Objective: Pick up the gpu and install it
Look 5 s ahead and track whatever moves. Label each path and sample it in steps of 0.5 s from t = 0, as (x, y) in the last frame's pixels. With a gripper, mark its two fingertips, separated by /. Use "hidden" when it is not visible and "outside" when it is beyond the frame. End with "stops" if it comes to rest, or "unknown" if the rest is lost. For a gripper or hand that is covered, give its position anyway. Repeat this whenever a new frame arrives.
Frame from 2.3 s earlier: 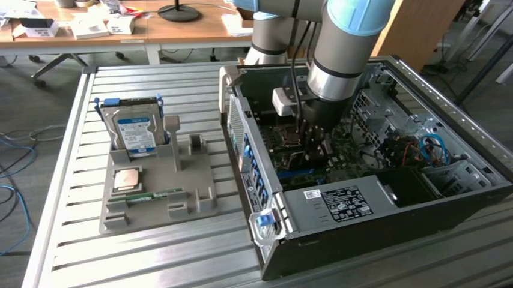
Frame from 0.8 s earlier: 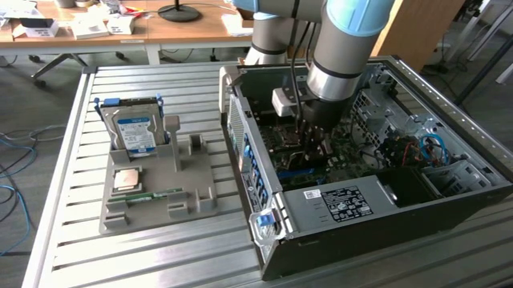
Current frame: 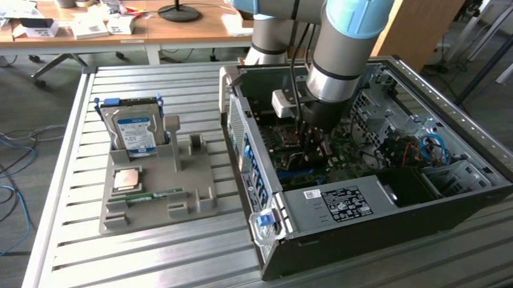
gripper: (303, 157)/(306, 163) (303, 157)/(305, 163) (303, 157)/(305, 163) (303, 157)/(305, 163) (302, 156)/(306, 164) (302, 155)/(306, 164) (302, 155)/(306, 164) (303, 153)/(307, 162) (304, 149)/(308, 158) (306, 144)/(310, 153) (307, 139)/(312, 148)

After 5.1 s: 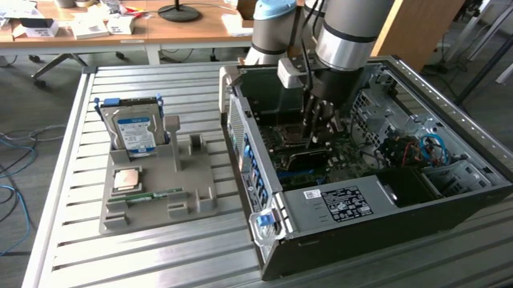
gripper: (308, 137)/(313, 147) (309, 133)/(314, 142) (311, 128)/(316, 137) (313, 123)/(318, 132) (313, 122)/(318, 131) (313, 122)/(318, 131) (313, 122)/(318, 131) (314, 124)/(317, 129) (315, 126)/(316, 126) stops

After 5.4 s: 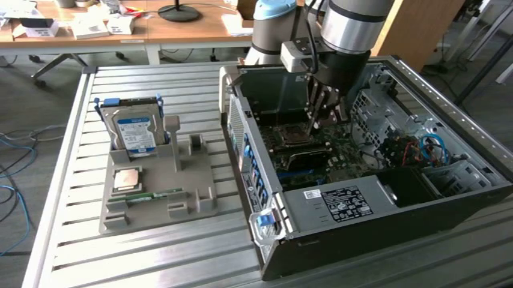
gripper: (313, 132)/(314, 132) (312, 135)/(312, 136) (312, 138)/(312, 138) (311, 138)/(311, 138) (308, 138)/(308, 138) (305, 137)/(305, 137) (304, 139)/(304, 140) (303, 143)/(303, 143) stops

